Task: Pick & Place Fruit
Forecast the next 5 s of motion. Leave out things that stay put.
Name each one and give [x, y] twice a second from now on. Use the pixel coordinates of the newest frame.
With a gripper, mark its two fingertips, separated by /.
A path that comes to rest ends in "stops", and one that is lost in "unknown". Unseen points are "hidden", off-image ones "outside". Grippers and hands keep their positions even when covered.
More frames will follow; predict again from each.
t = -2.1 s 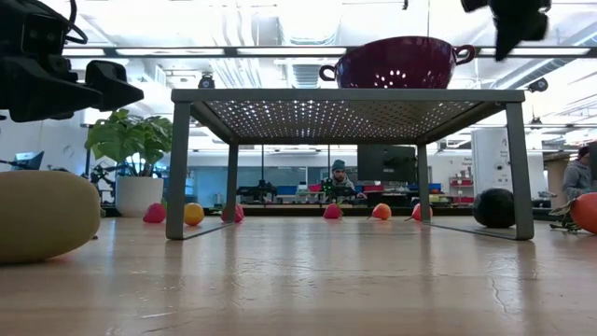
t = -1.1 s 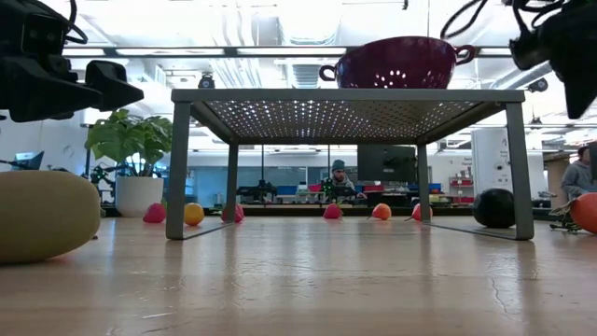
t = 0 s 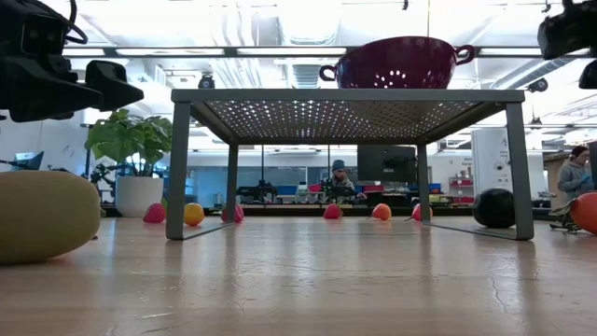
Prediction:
orange fruit with leaves: [590, 213] [590, 213] [590, 213] [590, 213] [590, 213] [592, 213] [594, 214] [595, 208] [595, 169] [593, 86] hidden
robot's right gripper: outside outside outside outside/[583, 192] outside/[594, 211] outside outside outside outside outside outside

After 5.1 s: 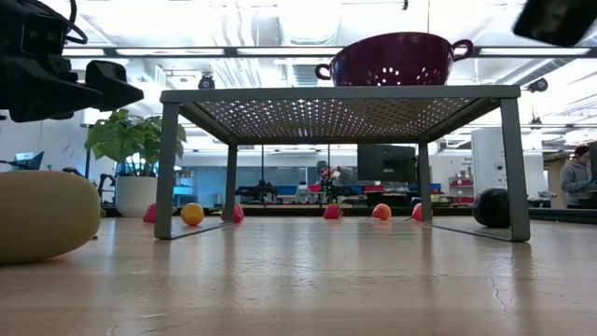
orange fruit with leaves: hidden [455, 1] [391, 12] [392, 47] hidden hidden hidden hidden hidden hidden hidden
robot's right gripper: outside outside [391, 21]/[387, 34] [383, 62]/[382, 70] [381, 79]/[380, 86] [386, 100]/[385, 105] [389, 95]/[388, 104] [396, 47]/[392, 59] outside [425, 12]/[427, 15] [422, 72]/[425, 73]

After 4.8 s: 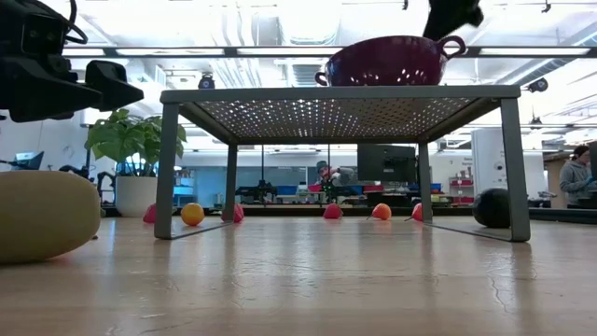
red-orange cherry with stem: [422, 212] [422, 212] [422, 212] [422, 212] [422, 212] [422, 212] [423, 212] [424, 213] [426, 213] [426, 213] [430, 204]
robot's right gripper: [422, 48]/[424, 50] [422, 102]/[427, 104] [424, 138]/[431, 138] [424, 161]/[437, 160] [420, 187]/[434, 188] [413, 201]/[429, 202] [408, 204]/[425, 207] [415, 215]/[432, 215] [417, 215]/[430, 215] [420, 215]/[428, 215] [425, 209]/[433, 208]

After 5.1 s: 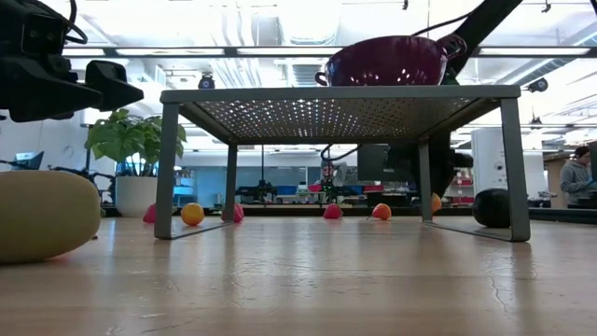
red-orange cherry with stem: [431, 203] [420, 172] hidden hidden [403, 18] hidden hidden hidden hidden hidden hidden
robot's right gripper: [425, 205]/[433, 205] [414, 169]/[422, 169] [411, 129]/[418, 132] [405, 49]/[409, 59] [394, 24]/[394, 36] [383, 68]/[385, 77] [389, 79]/[391, 87] [392, 78]/[394, 91] [370, 29]/[370, 42] outside outside

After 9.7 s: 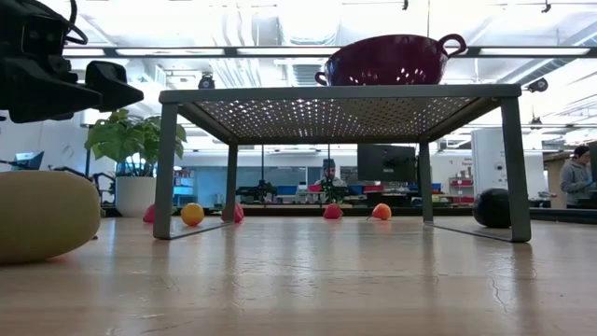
robot's right gripper: outside outside outside [391, 31]/[390, 37] [391, 83]/[390, 87] [396, 92]/[394, 97] [381, 47]/[378, 56] [407, 1]/[407, 5] [456, 13]/[456, 13] [454, 28]/[454, 28] [397, 67]/[398, 67]

